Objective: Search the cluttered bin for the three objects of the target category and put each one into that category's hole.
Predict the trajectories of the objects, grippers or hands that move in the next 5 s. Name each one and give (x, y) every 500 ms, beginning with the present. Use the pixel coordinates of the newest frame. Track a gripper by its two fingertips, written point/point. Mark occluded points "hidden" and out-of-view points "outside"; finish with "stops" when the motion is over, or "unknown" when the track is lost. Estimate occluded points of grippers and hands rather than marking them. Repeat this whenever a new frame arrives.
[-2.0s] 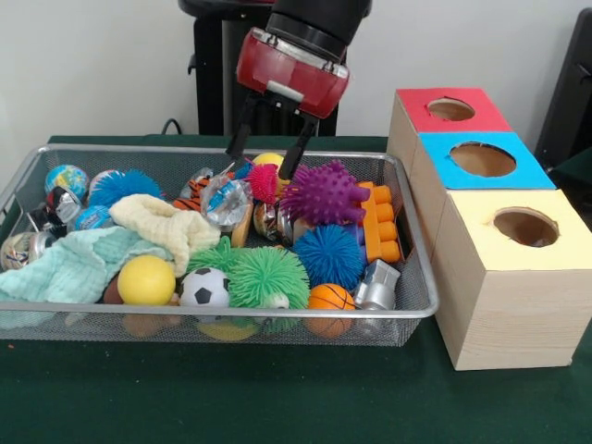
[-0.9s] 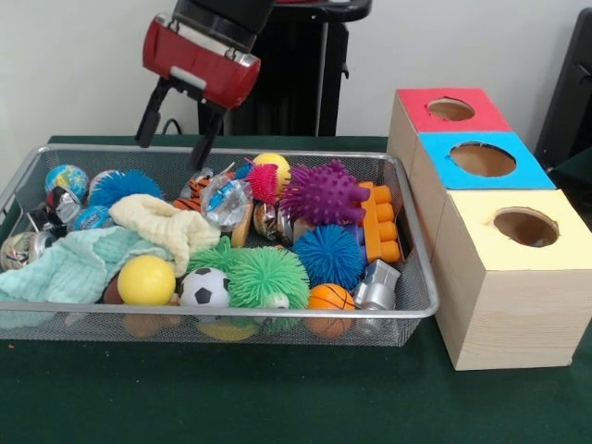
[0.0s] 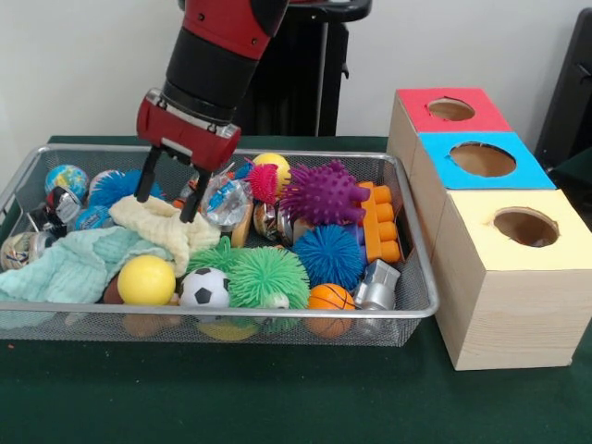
cream cloth: (167, 229) (167, 229) (167, 230) (167, 235) (165, 240) (159, 245) (168, 238) (209, 222) (229, 219) (249, 212) (294, 198)
mint green cloth: (72, 270) (72, 270) (72, 270) (68, 272) (64, 274) (57, 277) (65, 275) (117, 248) (139, 237) (174, 227) (238, 214)
crushed clear plastic bottle: (226, 202) (226, 202) (226, 202) (228, 204) (238, 210) (278, 228) (278, 228) (278, 228) (278, 228) (278, 228) hidden
gripper: (175, 216)/(141, 200) (159, 226)/(126, 210) (152, 232)/(120, 217) (143, 248)/(111, 233) (131, 258)/(110, 249) (114, 265)/(114, 265) (133, 252)/(133, 252) (204, 201)/(204, 201) (235, 198)/(235, 198) (264, 192)/(264, 192) (334, 178)/(334, 178)

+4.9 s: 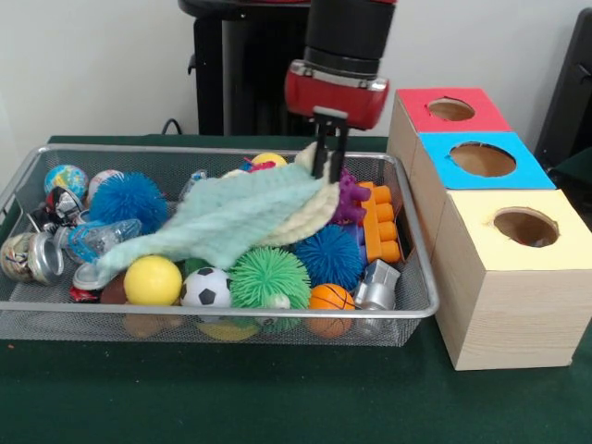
cream cloth: (289, 200) (316, 188) (314, 185) (279, 180) (239, 179) (191, 187) (143, 198) (115, 205) (110, 210) (132, 211) (144, 211)
mint green cloth: (231, 215) (265, 210) (269, 207) (229, 210) (194, 214) (160, 223) (114, 226) (83, 224) (75, 224) (100, 232) (113, 237)
yellow ball: (153, 282) (150, 284) (149, 285) (148, 284) (147, 283) (145, 283) (139, 284) (133, 284) (133, 285) (145, 286) (151, 286)
gripper: (325, 179)/(325, 179) (370, 167)/(370, 167) (342, 154)/(342, 154) (263, 134)/(263, 134) (179, 133)/(179, 133) (123, 153)/(123, 153) (66, 168)/(66, 168) (20, 167)/(20, 167) (18, 167)/(18, 167) (61, 178)/(61, 178) (71, 196)/(71, 196)

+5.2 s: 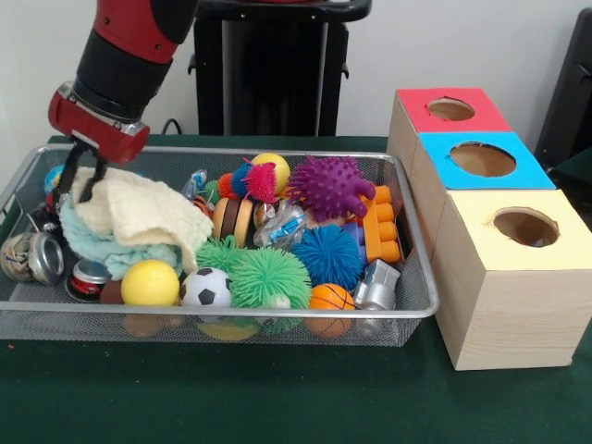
mint green cloth: (114, 238) (120, 238) (126, 237) stops
blue spiky ball: (327, 257) (327, 257) (327, 257) (327, 257) (327, 257) (327, 257) (327, 257) (327, 257) (327, 257) (324, 258) (316, 258)
crushed clear plastic bottle: (280, 227) (280, 227) (280, 227) (280, 227) (280, 227) (280, 227) (280, 227) (280, 227) (279, 228) (273, 227) (267, 227)
gripper: (75, 201)/(61, 193) (87, 207)/(56, 190) (99, 208)/(68, 191) (109, 182)/(76, 164) (129, 160)/(93, 142) (192, 185)/(154, 172) (257, 208)/(220, 199) (304, 225)/(268, 218) (325, 238)/(291, 232) (317, 250)/(286, 242) (297, 256)/(266, 246)

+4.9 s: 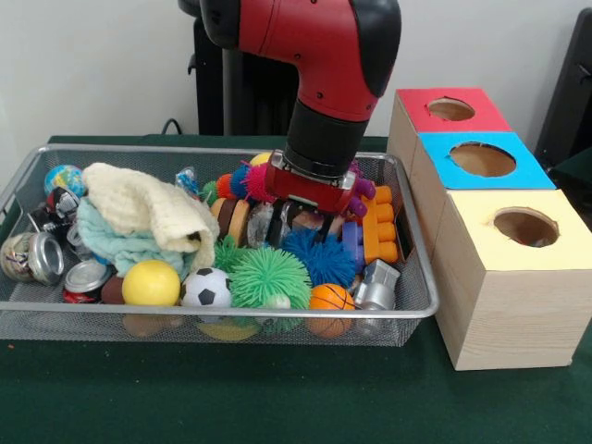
cream cloth: (154, 208) (153, 208) (143, 211) stops
mint green cloth: (126, 236) (126, 236) (120, 239) (120, 239) (120, 239) (120, 239) (120, 239) (120, 239) (120, 239) (116, 237) (114, 236)
yellow ball: (151, 286) (151, 286) (151, 286) (151, 286) (151, 286) (151, 286) (151, 286) (151, 286) (151, 286) (138, 286) (119, 285)
small soccer ball: (206, 292) (206, 292) (206, 292) (206, 292) (206, 292) (206, 292) (206, 292) (207, 292) (210, 293) (191, 294) (173, 294)
green spiky ball: (268, 285) (268, 285) (268, 285) (268, 285) (270, 287) (270, 287) (270, 287) (274, 289) (276, 290) (243, 282) (225, 277)
blue spiky ball: (319, 259) (302, 255) (308, 253) stops
crushed clear plastic bottle: (268, 227) (262, 228) (252, 235) (249, 235) (249, 233) (255, 230) (253, 230) stops
toy hamburger: (229, 222) (228, 220) (216, 222) (220, 223) (223, 222) (224, 221) (225, 221) (225, 221) (225, 221) (224, 221) hidden
gripper: (302, 256)/(271, 246) (269, 258)/(239, 247) (223, 264)/(194, 251) (233, 269)/(203, 257) (246, 260)/(214, 248) (270, 264)/(235, 254) (308, 268)/(273, 261) (328, 286)/(293, 280) (333, 304)/(297, 297) (293, 295)/(257, 283) (222, 288)/(187, 272)

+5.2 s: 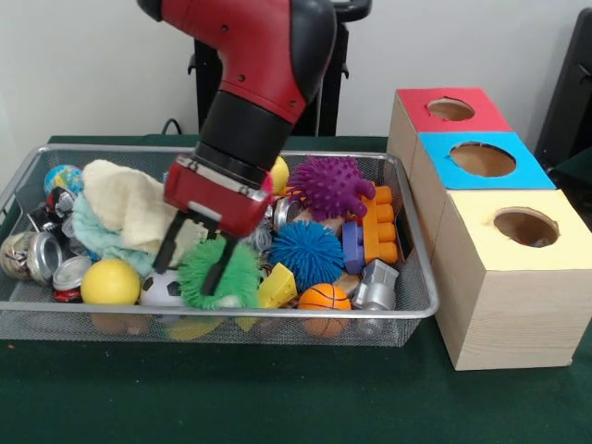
small soccer ball: (166, 293) (182, 293) stops
green spiky ball: (219, 276) (245, 288) stops
purple spiky toy: (330, 189) (330, 189) (330, 189) (330, 189) (330, 189) (330, 189) (331, 188) (329, 189) (314, 196) (296, 204) (294, 200)
multicolour spiky caterpillar toy: (240, 186) (240, 186) (240, 186) (240, 186) (240, 186) (240, 186) (240, 186) (238, 187) (235, 190) (230, 193) (226, 192)
gripper: (195, 290)/(159, 273) (158, 289)/(122, 271) (163, 241)/(130, 223) (183, 210)/(150, 194) (232, 225)/(200, 214) (277, 212)/(248, 203) (311, 187)/(282, 178) (306, 213)/(279, 204) (293, 223)/(265, 213) (273, 244)/(242, 231) (245, 265)/(215, 252)

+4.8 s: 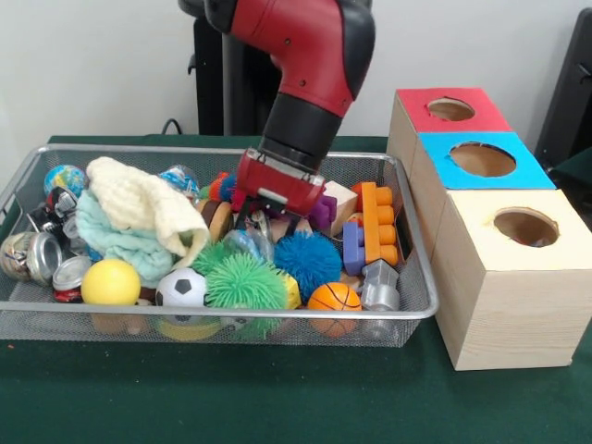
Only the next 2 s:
cream cloth: (149, 205) (146, 206) (141, 205) (153, 191) (154, 196)
mint green cloth: (120, 238) (118, 237) (116, 236) (131, 229) (130, 233)
gripper: (266, 262)/(235, 249) (231, 264)/(201, 250) (206, 251)/(175, 235) (208, 187)/(183, 170) (200, 167)/(173, 152)

